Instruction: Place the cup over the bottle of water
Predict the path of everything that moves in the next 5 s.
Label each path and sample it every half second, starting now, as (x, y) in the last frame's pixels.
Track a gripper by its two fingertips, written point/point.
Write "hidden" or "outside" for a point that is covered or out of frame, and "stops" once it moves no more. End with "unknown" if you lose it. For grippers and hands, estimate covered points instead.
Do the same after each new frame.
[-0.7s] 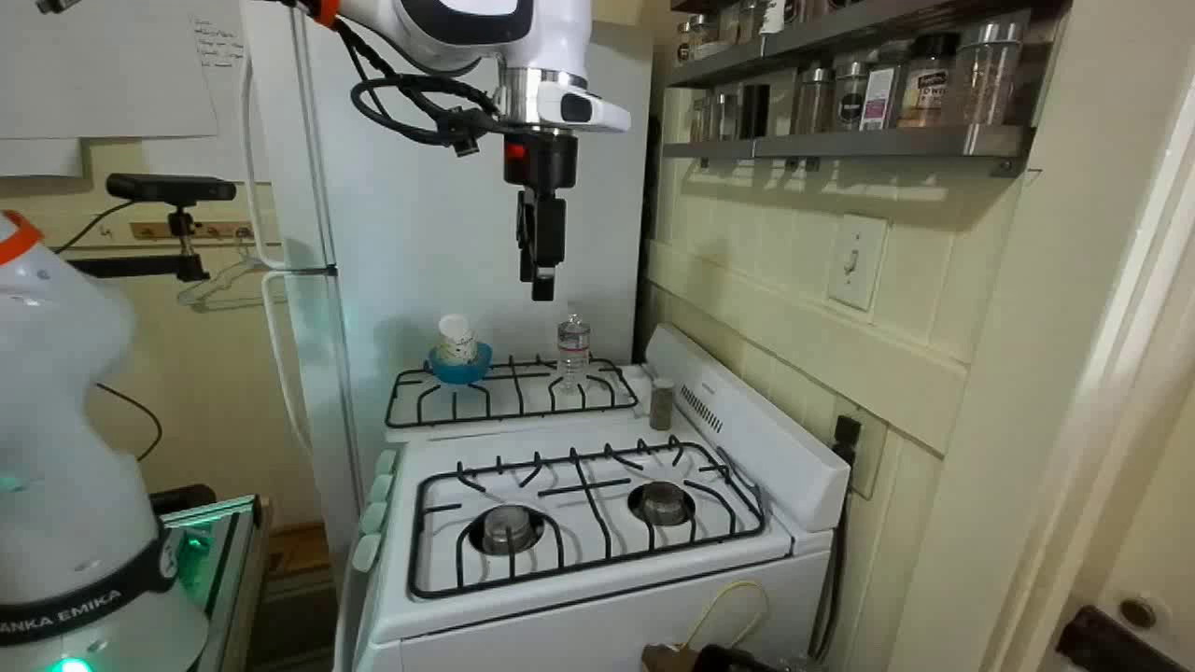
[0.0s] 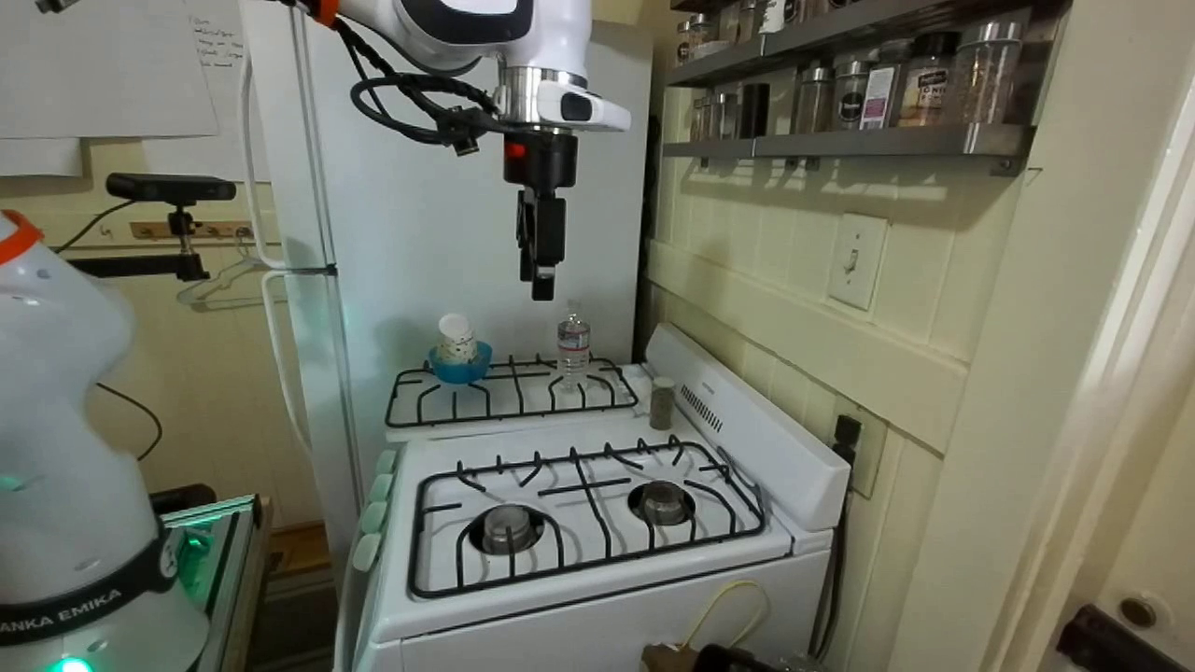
gripper: (543, 301)/(530, 284) (543, 301)/(530, 284) (509, 306)/(487, 288) (448, 321)/(416, 301) (456, 345)/(415, 325) (468, 340)/(426, 321) (469, 340)/(431, 318) (460, 345)/(436, 330) (470, 343)/(432, 322) (476, 341)/(440, 321) (468, 334)/(442, 320)

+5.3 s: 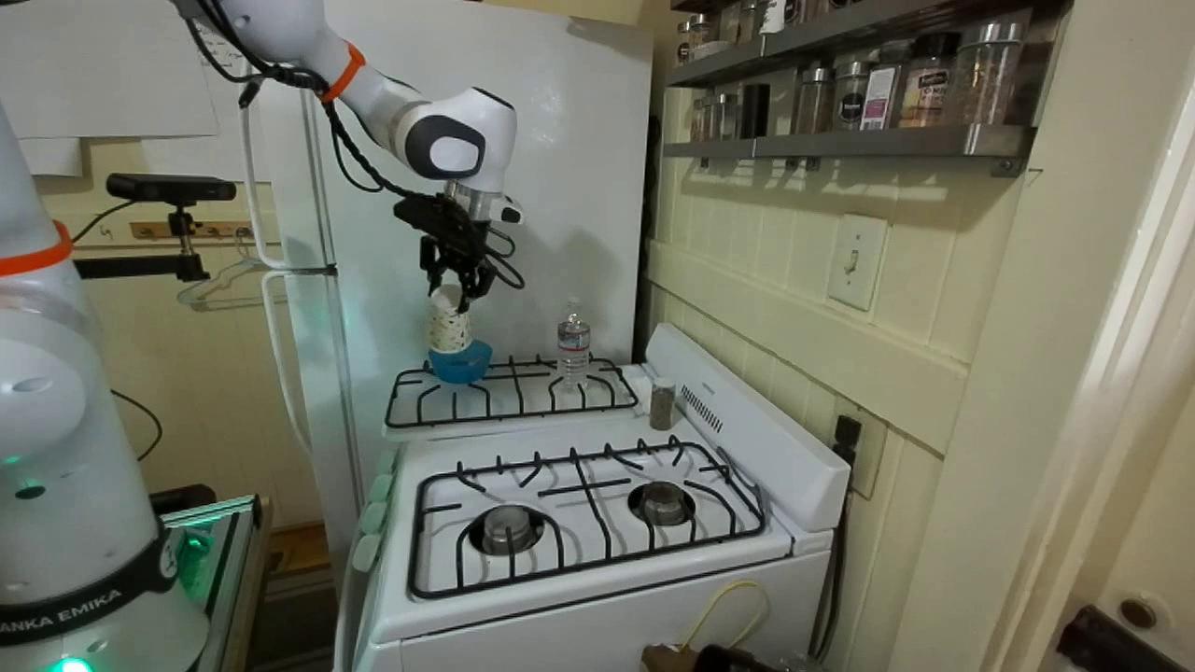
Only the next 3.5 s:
white patterned paper cup: (448, 319) (485, 268) (538, 250) (549, 256) (561, 263) (570, 276) (565, 282) (571, 314)
gripper: (462, 312)/(436, 298) (490, 257)/(464, 246) (532, 232)/(511, 225) (525, 249)/(504, 240) (558, 246)/(533, 244) (575, 259)/(550, 258) stops

